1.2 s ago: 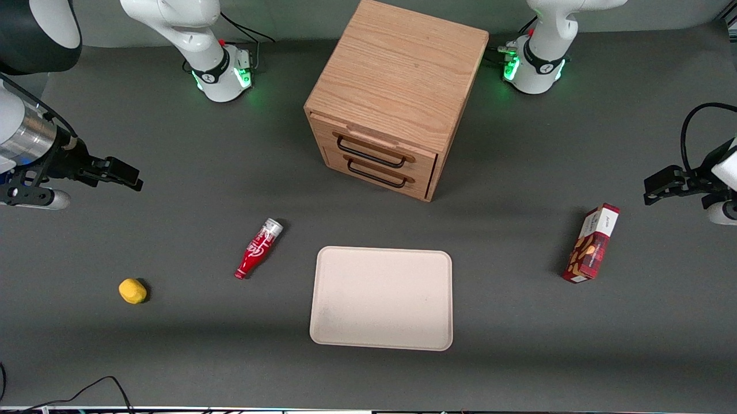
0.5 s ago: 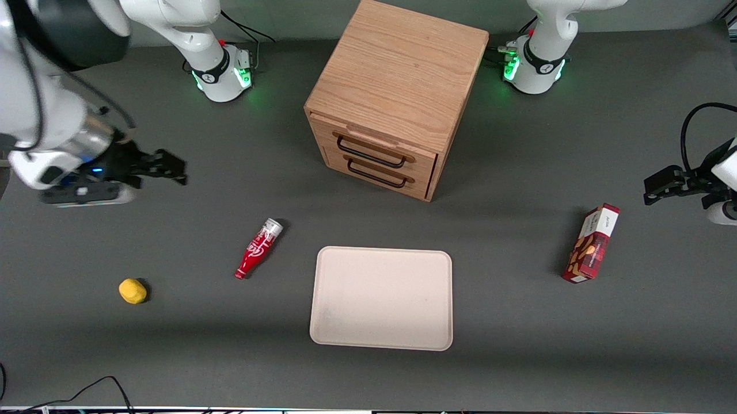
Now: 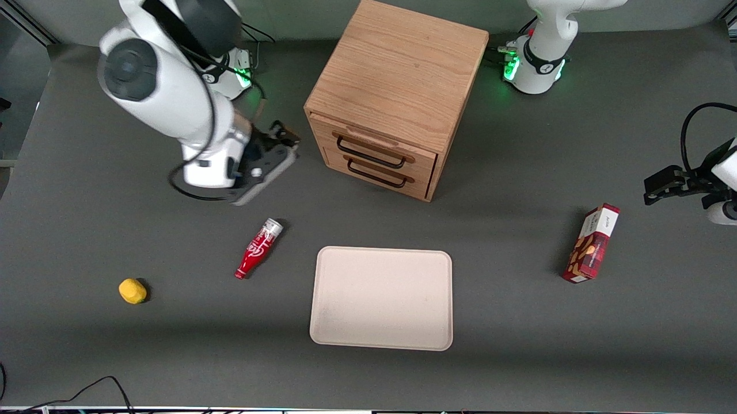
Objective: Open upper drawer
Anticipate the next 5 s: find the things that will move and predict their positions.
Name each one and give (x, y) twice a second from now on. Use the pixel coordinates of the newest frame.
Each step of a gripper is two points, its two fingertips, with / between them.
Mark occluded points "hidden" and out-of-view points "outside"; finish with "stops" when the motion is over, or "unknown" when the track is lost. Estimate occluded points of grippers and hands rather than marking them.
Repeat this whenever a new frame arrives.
upper wooden drawer with black handle: (388, 108) (388, 108) (388, 108) (387, 111) (382, 124) (372, 149) (365, 169) (358, 182) (355, 188) stops
left gripper: (298, 141)/(281, 127) (353, 143)/(335, 131) (383, 146)/(366, 137) (385, 150)/(369, 143) (378, 167)/(362, 160) (362, 191)/(344, 183) (346, 210)/(327, 203) (333, 223)/(316, 216) (328, 229)/(310, 221) (325, 233)/(307, 223) (324, 233)/(309, 217)

